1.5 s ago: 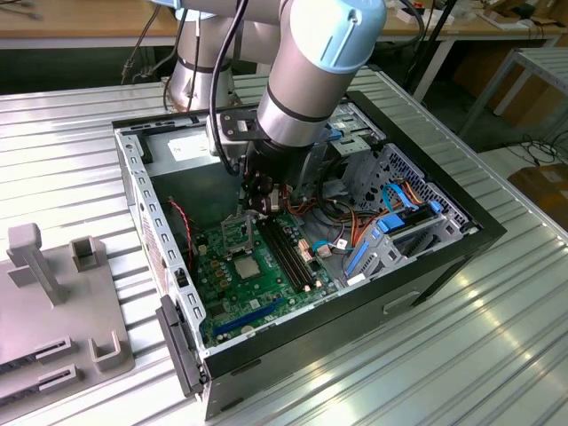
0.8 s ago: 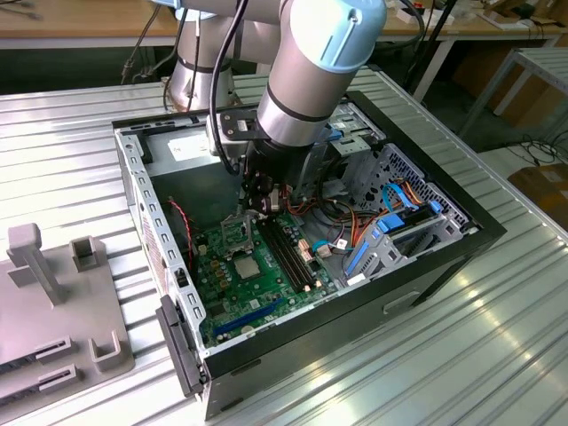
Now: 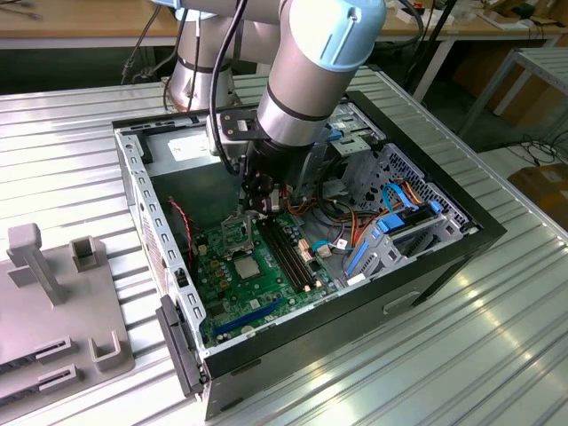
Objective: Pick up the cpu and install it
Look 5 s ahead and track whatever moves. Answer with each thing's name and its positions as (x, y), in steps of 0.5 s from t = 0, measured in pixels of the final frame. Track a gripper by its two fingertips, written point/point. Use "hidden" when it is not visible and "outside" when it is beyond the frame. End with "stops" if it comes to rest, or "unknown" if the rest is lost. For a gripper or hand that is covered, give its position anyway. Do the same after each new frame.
gripper: (250, 207)/(250, 208) (250, 208)/(250, 208) (251, 208)/(251, 208) (251, 209)/(251, 210) (252, 211)/(252, 211) (253, 212)/(253, 212) (253, 213)/(253, 213) (254, 214)/(254, 215) stops

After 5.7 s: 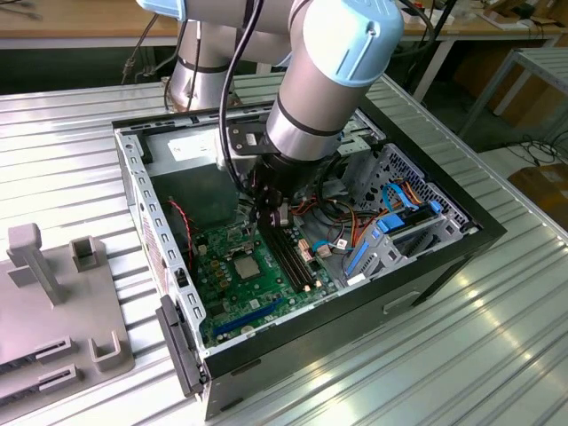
metal CPU socket load plate: (238, 241) (238, 241) (238, 242) (238, 243) (239, 244) (244, 258) (247, 267) stops

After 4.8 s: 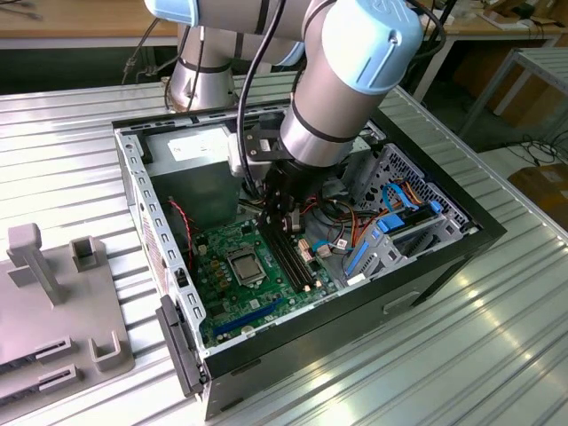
gripper: (266, 223)/(266, 224) (264, 224)/(264, 225) (260, 229)/(260, 229) (257, 231)/(257, 231) (257, 231)/(257, 231) (257, 231)/(257, 231) (260, 230)/(260, 230) (270, 227)/(270, 228) (270, 222)/(270, 222) (268, 217)/(268, 217) (265, 212)/(265, 212)

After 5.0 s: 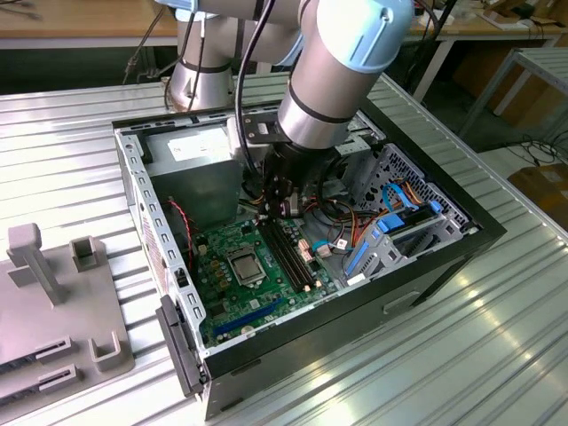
gripper: (265, 212)/(265, 212) (264, 210)/(264, 211) (259, 212)/(259, 212) (254, 213)/(254, 214) (254, 214)/(254, 214) (255, 216)/(255, 216) (256, 217)/(256, 218) (256, 218)/(257, 218) stops

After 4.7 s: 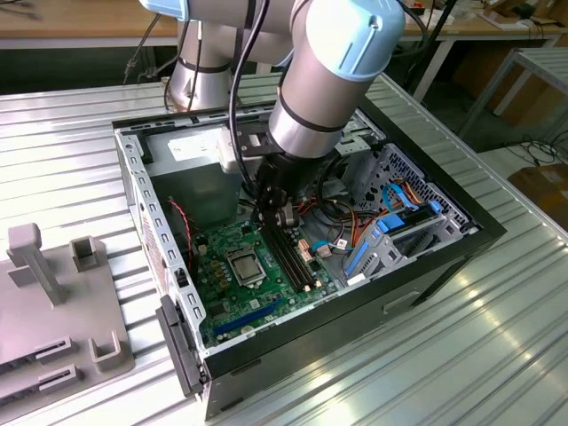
metal CPU socket lever: (255, 237) (255, 237) (255, 237) (255, 238) (256, 238) (256, 238) (256, 240) (257, 242) (258, 244) stops
gripper: (258, 221)/(258, 221) (259, 221)/(259, 222) (258, 222)/(259, 223) (258, 223)/(258, 224) (258, 224)/(258, 225) (258, 226)/(259, 226) (260, 229)/(260, 229) (262, 232)/(262, 232) (264, 237)/(264, 237) (263, 241)/(263, 241) (263, 242)/(263, 242)

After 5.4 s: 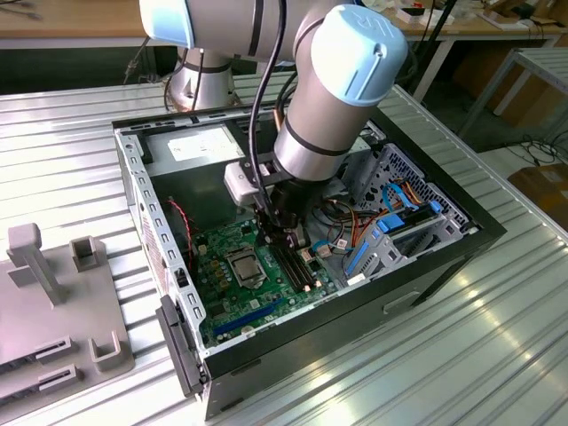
gripper: (263, 243)/(264, 243) (264, 245)/(265, 245) (266, 247)/(266, 247) (267, 250)/(267, 250) (269, 254)/(269, 254) (271, 257)/(271, 257) (271, 256)/(272, 256) (271, 256)/(271, 256) (271, 258)/(271, 258) stops

